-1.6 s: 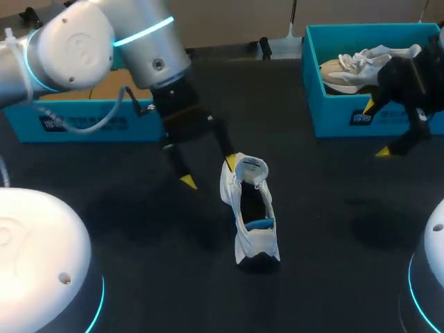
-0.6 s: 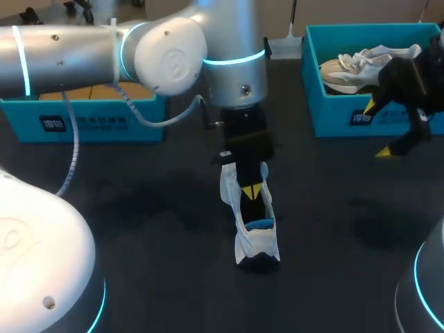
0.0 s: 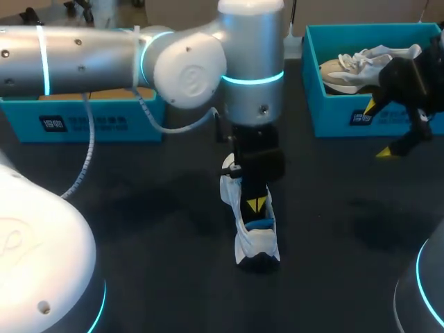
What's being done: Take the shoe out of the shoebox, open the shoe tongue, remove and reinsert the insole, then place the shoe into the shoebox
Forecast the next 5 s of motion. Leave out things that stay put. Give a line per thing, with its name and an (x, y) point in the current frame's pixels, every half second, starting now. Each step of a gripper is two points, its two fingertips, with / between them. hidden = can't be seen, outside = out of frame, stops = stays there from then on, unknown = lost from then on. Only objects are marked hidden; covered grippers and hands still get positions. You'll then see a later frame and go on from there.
robot's left gripper: (255, 209)/(255, 209) (256, 220)/(256, 220) (259, 223)/(258, 223) (257, 232)/(257, 232) (255, 244)/(254, 244) (256, 229)/(256, 230) (256, 241)/(256, 241) (257, 251)/(257, 251) (252, 243)/(252, 243) (251, 227)/(250, 227) (247, 215)/(247, 216)

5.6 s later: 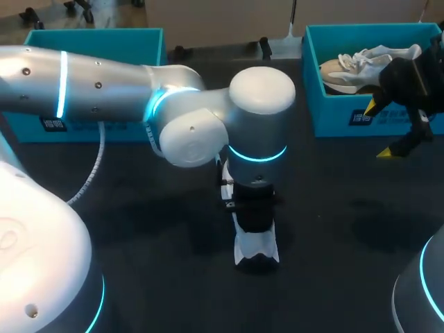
robot's left gripper: (247, 229)/(246, 229) (257, 225)/(256, 225) (259, 236)/(258, 236) (257, 245)/(256, 245) (254, 233)/(254, 233) (253, 221)/(253, 221) (255, 216)/(254, 216) (250, 210)/(247, 210) (262, 202)/(231, 204) (263, 203)/(226, 205) (265, 196)/(228, 199)

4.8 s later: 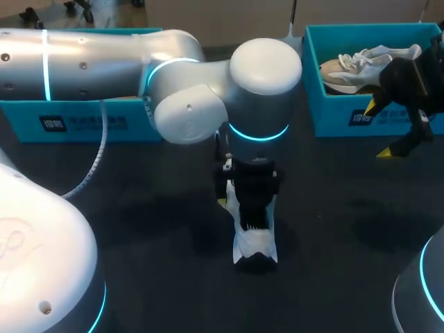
robot's left gripper: (263, 197)/(226, 200) (268, 190)/(231, 194) (264, 167)/(226, 169) (257, 158)/(237, 159) (258, 170)/(239, 171) (259, 190)/(243, 192) (256, 184)/(244, 185) (252, 199)/(244, 200) (247, 191)/(233, 200) (243, 185)/(223, 218) (241, 188)/(231, 225)

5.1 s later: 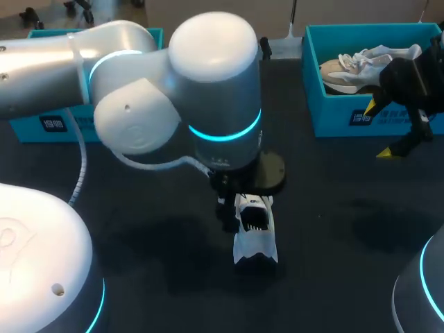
white sneaker with black logo: (250, 213) (250, 213) (250, 213) (250, 213) (249, 213) (242, 207) (236, 174) (224, 133) (219, 122) (205, 107) (171, 85)
robot's left gripper: (241, 191)/(236, 230) (248, 217)/(248, 259) (252, 223)/(257, 262) (253, 237)/(258, 267) (252, 251)/(255, 268) (254, 255)/(255, 262) (241, 219)/(241, 226) (220, 178)/(219, 185) (214, 168)/(212, 175) (206, 157)/(204, 164) (159, 124)/(156, 130)

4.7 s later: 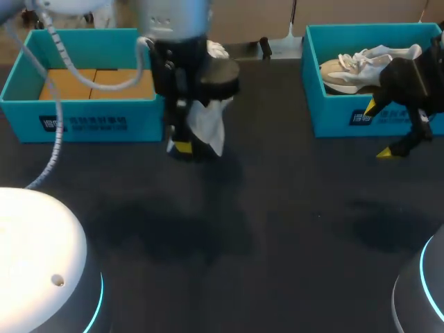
white sneaker with black logo: (198, 101) (153, 75) (91, 58) (47, 46) (11, 34) (9, 19) (13, 10) (23, 10) (34, 9) (48, 12) (57, 19)
robot's left gripper: (187, 143)/(185, 150) (135, 113)/(132, 119) (74, 96)/(71, 101) (25, 85)/(23, 90) outside outside (1, 33)/outside (4, 30)/(2, 33) (7, 33)/(2, 37) (2, 33)/outside outside

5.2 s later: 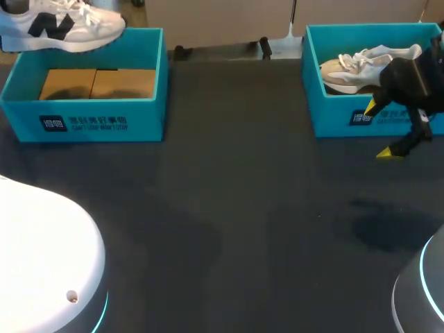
white sneaker with black logo: (59, 22) (58, 23) (69, 36) (79, 51) (81, 62) (84, 73) (86, 83) (88, 93) (90, 102) stops
robot's left gripper: outside outside (11, 33)/(5, 31) (25, 49)/(18, 47) (32, 63)/(26, 62) (32, 75)/(25, 74) (32, 85)/(25, 84) (35, 97)/(29, 96) (37, 108)/(31, 106) (39, 111)/(31, 109) (54, 110)/(26, 103)

